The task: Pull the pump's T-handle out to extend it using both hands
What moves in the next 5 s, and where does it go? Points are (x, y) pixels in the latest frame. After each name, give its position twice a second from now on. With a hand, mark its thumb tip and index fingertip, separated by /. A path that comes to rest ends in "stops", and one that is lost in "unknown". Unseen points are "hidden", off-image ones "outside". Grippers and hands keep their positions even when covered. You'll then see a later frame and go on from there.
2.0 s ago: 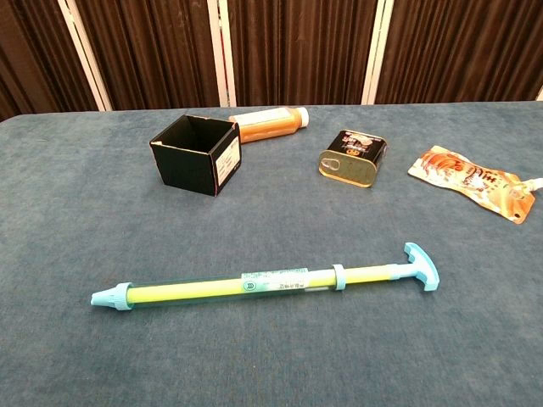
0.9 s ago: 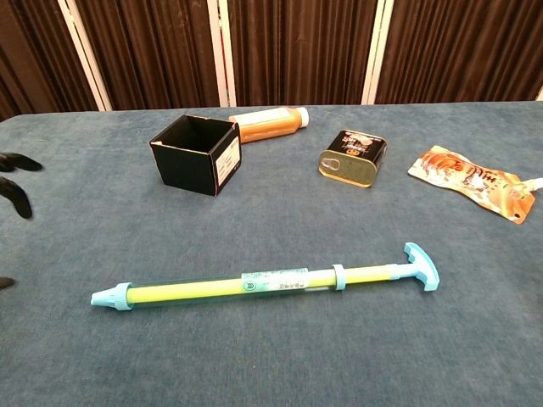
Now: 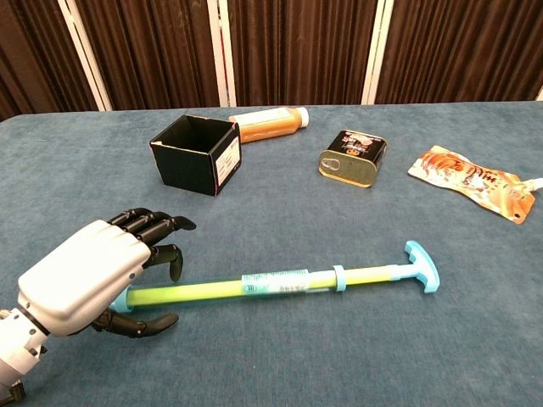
blue and yellow pump with T-handle: (270, 283) (269, 286) (267, 281) (277, 283) (291, 293) (303, 308) (297, 298) (310, 301) (318, 295) (327, 289) (327, 280)
left robot hand: (176, 317)/(175, 279) (175, 313)/(172, 277) (174, 309)/(165, 284) (182, 318)/(171, 292) (194, 332)/(184, 304) (199, 344)/(190, 315) (198, 331)/(188, 304) (211, 335)/(200, 308) (216, 321)/(205, 293) (218, 315)/(208, 288) (210, 308)/(200, 280)
right robot hand: outside outside outside (541, 276)/(539, 202) (492, 304)/(460, 233) (448, 305)/(419, 248) (456, 308)/(430, 259) (455, 312)/(430, 267) (449, 316)/(433, 283) (443, 306)/(459, 298) (451, 294)/(484, 292)

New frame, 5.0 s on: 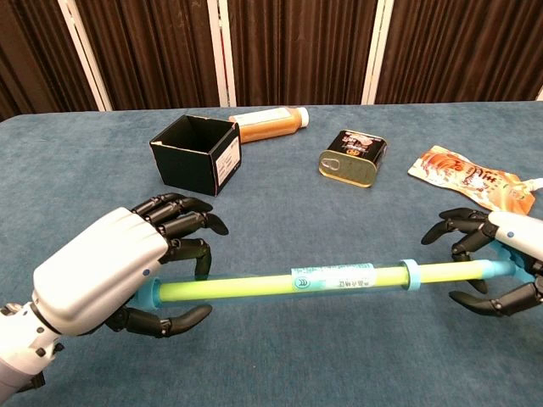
blue and yellow pump with T-handle: (327, 280) (312, 259) (319, 237) (326, 224) (331, 213) (334, 201) (337, 190) (341, 184) (346, 184) (352, 207) (310, 231)
left robot hand: (210, 308)/(200, 280) (182, 295)/(172, 267) (165, 288)/(156, 260) (156, 287)/(147, 260) (143, 290)/(137, 263) (135, 292)/(130, 264) (132, 296)/(127, 267) (134, 303)/(130, 273) (141, 308)/(136, 277) (160, 303)/(154, 278) (146, 287)/(140, 264)
right robot hand: (451, 294)/(484, 292) (477, 270)/(519, 261) (498, 232)/(540, 220) (511, 209)/(541, 195) (521, 181)/(541, 167) (526, 155)/(541, 140) (528, 134)/(541, 120) (528, 117)/(541, 103) (534, 114)/(541, 97) (541, 165)/(541, 131) (541, 212)/(523, 148)

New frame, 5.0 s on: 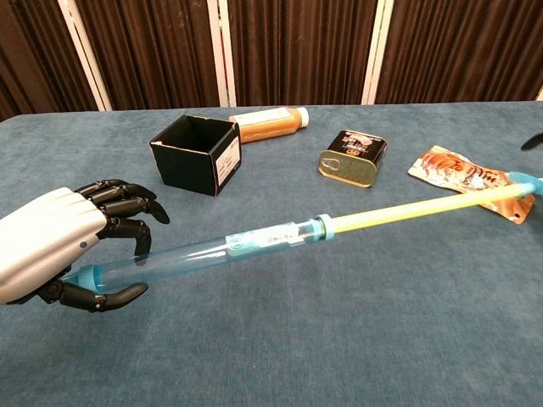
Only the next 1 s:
blue and yellow pump with T-handle: (310, 231) (306, 251) (306, 251)
left robot hand: (146, 287)/(140, 264) (127, 296)/(165, 227) outside
right robot hand: (541, 212)/(523, 148) (541, 229)/(516, 157) outside

